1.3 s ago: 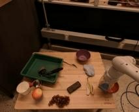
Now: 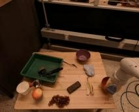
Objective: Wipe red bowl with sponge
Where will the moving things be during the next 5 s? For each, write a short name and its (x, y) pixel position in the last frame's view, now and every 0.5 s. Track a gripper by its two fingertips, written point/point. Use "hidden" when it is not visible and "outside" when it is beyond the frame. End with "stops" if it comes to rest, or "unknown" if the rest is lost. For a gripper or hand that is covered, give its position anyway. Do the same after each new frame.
blue sponge: (111, 89) (113, 87) (113, 85) (111, 81) (106, 79) (103, 80) (103, 84) (104, 88) (108, 88) (112, 88) (113, 86)
robot's right gripper: (110, 87)/(109, 87) (112, 86)/(111, 86) (112, 84)/(111, 83) (109, 80)/(108, 80) (103, 77)/(102, 77) (101, 80)/(100, 79) (101, 84)/(100, 84) (102, 86)/(101, 86) (106, 88)/(105, 87) (110, 87)/(109, 87) (112, 85)/(111, 84)

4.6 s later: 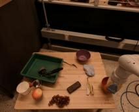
blue sponge: (113, 88) (114, 86) (112, 82) (109, 81) (107, 83) (104, 84) (104, 86) (105, 88) (109, 89) (111, 89) (112, 87)
robot's right gripper: (111, 87)/(110, 86) (112, 84)/(111, 84) (111, 81)/(110, 81) (107, 79)/(106, 78) (104, 79)/(103, 78) (101, 81)/(100, 81) (102, 85)/(101, 85) (104, 87)/(103, 86) (107, 87)/(106, 87) (109, 87)/(108, 87) (110, 85)/(109, 84)

